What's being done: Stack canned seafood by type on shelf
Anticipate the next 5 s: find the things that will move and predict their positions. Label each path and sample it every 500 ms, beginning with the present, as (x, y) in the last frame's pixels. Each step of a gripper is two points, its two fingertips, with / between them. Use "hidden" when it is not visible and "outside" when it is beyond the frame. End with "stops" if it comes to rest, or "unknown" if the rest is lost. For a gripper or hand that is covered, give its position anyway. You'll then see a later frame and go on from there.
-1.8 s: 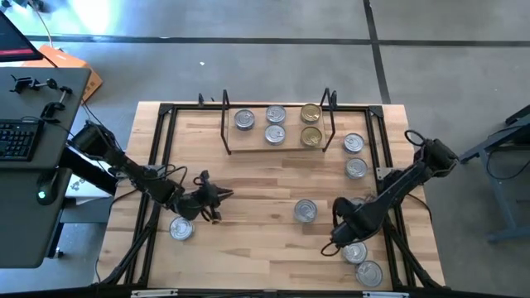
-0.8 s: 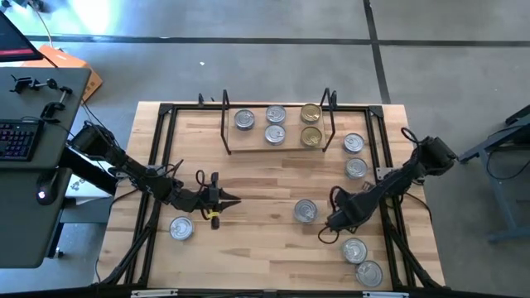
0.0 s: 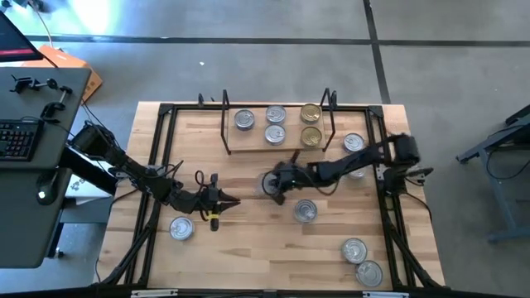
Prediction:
silver seafood can: (268, 184) (248, 187) (248, 194) (250, 199) (253, 201) (254, 201) (253, 190) (250, 165) (248, 152) hidden (244, 138)
robot's left gripper: (240, 201)/(240, 203) (234, 208)/(234, 210) (237, 190)/(237, 191) (230, 189)/(231, 190) (246, 211)/(245, 216) (254, 210)/(253, 214) (255, 215)/(255, 215) (254, 187)/(254, 187) (253, 152)/(253, 152) (249, 144)/(249, 145) (246, 137)/(249, 144)
robot's right gripper: (270, 184)/(270, 184) (264, 179)/(264, 179) (256, 185)/(256, 185) (265, 215)/(265, 215) (265, 214)/(265, 214) (265, 217)/(265, 217) (267, 226)/(267, 226) stops

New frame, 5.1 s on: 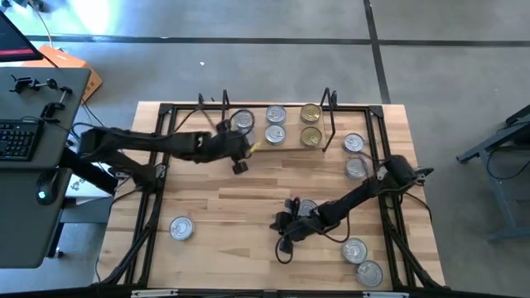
silver seafood can: (306, 211) hidden (307, 211) (308, 209) (305, 208) (305, 210) (302, 213) (296, 217) (287, 208) (268, 176) (282, 125)
robot's left gripper: (247, 140)/(249, 146) (254, 185)/(254, 190) (293, 222)/(292, 228) (307, 215)/(305, 221) (303, 218)/(303, 219) (303, 220)/(303, 220) (305, 219)/(305, 219) (283, 213)/(283, 213) (248, 217)/(248, 217) (236, 197)/(236, 197) (232, 195)/(232, 195)
robot's right gripper: (270, 227)/(270, 227) (295, 223)/(295, 217) (315, 233)/(318, 226) (318, 232)/(320, 225) (313, 233)/(316, 221) (306, 226)/(308, 213) (300, 220)/(302, 212) (293, 223)/(296, 217) (289, 221)/(291, 215) (267, 181)/(269, 175) (270, 136)/(271, 130)

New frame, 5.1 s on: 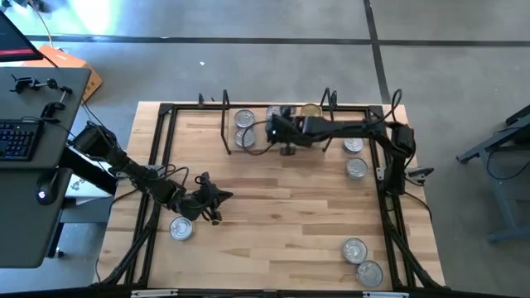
robot's right gripper: (281, 129)/(281, 124) (304, 112)/(305, 106) (305, 104)/(307, 98) (307, 105)/(309, 100) (312, 108)/(314, 103) (310, 115)/(311, 110) (305, 117)/(306, 112) (305, 111)/(307, 106) (304, 116)/(306, 107) (302, 121)/(305, 110) (293, 124)/(298, 112)

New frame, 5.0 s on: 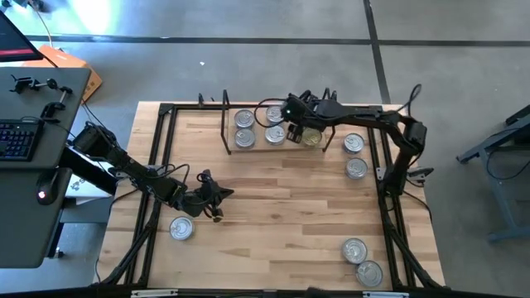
silver can with blue label: (356, 168) (356, 168) (356, 168) (356, 168) (356, 168) (356, 168) (334, 176) (296, 195) (292, 197) (287, 198) (287, 198)
robot's left gripper: (234, 192)/(234, 192) (234, 192)/(234, 192) (236, 192)/(236, 192) (238, 191)/(238, 191) (244, 191)/(244, 191) (246, 189)/(246, 189) (247, 205)/(247, 205) (251, 204)/(251, 204) (275, 204)/(274, 211) (280, 202)/(278, 206) (280, 205)/(279, 207)
robot's right gripper: (293, 124)/(298, 112) (291, 200)/(290, 185) (335, 228)/(341, 214) (338, 199)/(346, 190) (329, 185)/(336, 178) (345, 172)/(354, 167) (328, 183)/(330, 181) (294, 205)/(295, 203) (280, 216)/(280, 216) (294, 233)/(294, 233) (298, 239)/(298, 233)

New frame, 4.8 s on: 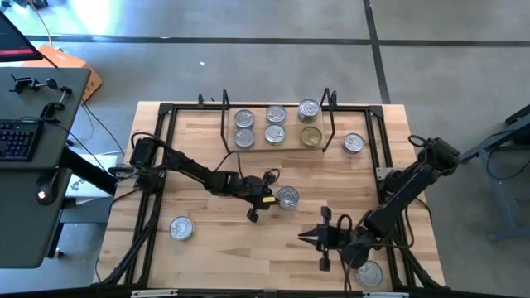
silver can with blue label: (287, 198) (287, 198) (290, 203) (293, 204) (296, 204) (294, 204) (293, 204) (291, 207) (287, 210) (282, 177) (278, 137)
robot's left gripper: (279, 203)/(279, 204) (282, 199)/(278, 205) (286, 213)/(286, 213) (293, 217)/(293, 218) (292, 209)/(289, 214) (290, 215)/(289, 215) (290, 214)/(290, 214) (290, 216)/(290, 216) (277, 201)/(276, 203) (254, 203)/(254, 204) (243, 202)/(243, 203)
robot's right gripper: (298, 237)/(298, 236) (298, 241)/(299, 231) (299, 237)/(300, 226) (301, 237)/(302, 224) (299, 241)/(299, 227) (299, 240)/(300, 227) (295, 226)/(296, 215) (292, 220)/(292, 209) (290, 216)/(292, 210) (283, 184)/(286, 178) (273, 123)/(273, 117)

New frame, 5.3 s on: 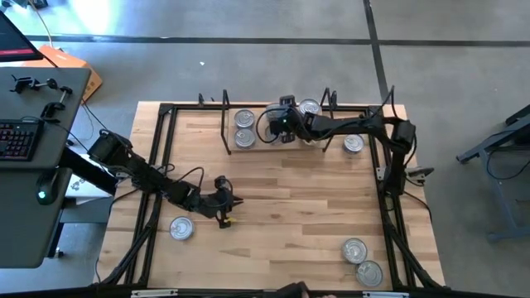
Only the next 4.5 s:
robot's left gripper: (242, 200)/(243, 202) (243, 200)/(243, 202) (243, 200)/(243, 202) (243, 201)/(243, 202) (243, 201)/(243, 202) (244, 202)/(244, 203) (250, 202)/(250, 204) stops
robot's right gripper: (277, 116)/(277, 111) (277, 121)/(277, 110) (277, 121)/(277, 108) (277, 122)/(277, 110) (275, 120)/(277, 108) (288, 208)/(287, 193) (350, 269)/(359, 261) (345, 258)/(348, 254) (362, 275)/(362, 274) (360, 283)/(360, 283)

